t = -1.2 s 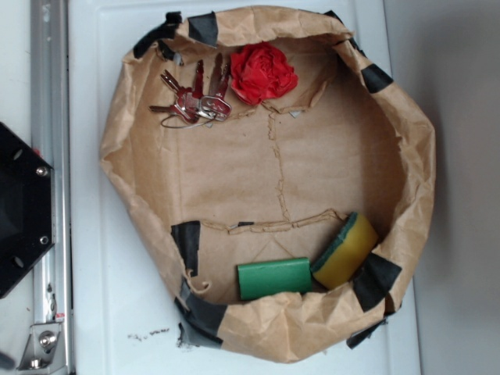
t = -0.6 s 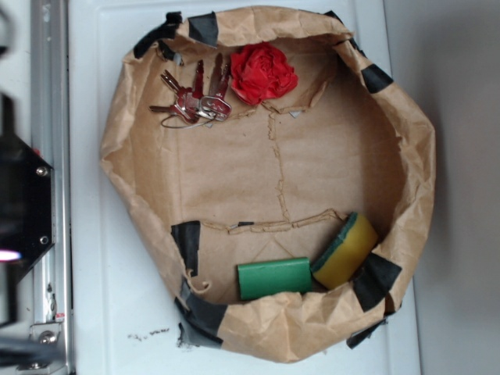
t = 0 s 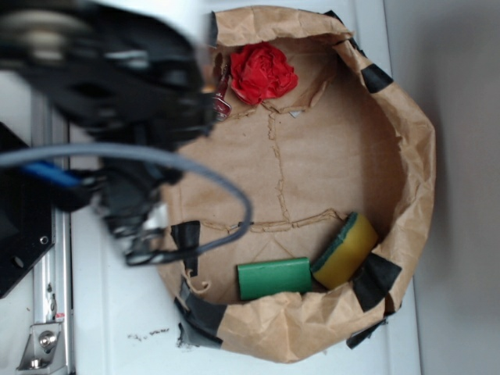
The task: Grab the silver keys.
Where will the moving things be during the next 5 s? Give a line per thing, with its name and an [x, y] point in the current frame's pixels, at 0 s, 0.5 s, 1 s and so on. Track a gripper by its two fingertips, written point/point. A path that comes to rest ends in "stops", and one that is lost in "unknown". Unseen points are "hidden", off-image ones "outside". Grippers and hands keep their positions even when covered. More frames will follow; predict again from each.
black robot gripper: [129, 184]/[121, 98] [190, 169]/[183, 83] [233, 148]/[230, 66] [247, 139]/[244, 60] [250, 137]/[247, 59] [230, 131]/[226, 57] [209, 125]/[205, 56] [204, 127]/[198, 62] [198, 128]/[192, 69] [196, 114]/[192, 82] [195, 107]/[192, 89]

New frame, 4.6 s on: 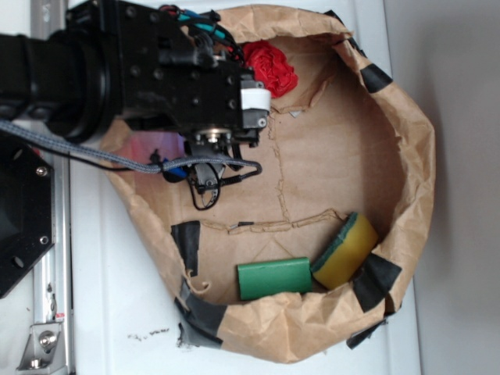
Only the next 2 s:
black robot gripper: [195, 112]/[191, 84] [194, 105]/[192, 90] [193, 99]/[191, 91] [198, 91]/[196, 81] [217, 83]/[216, 73]

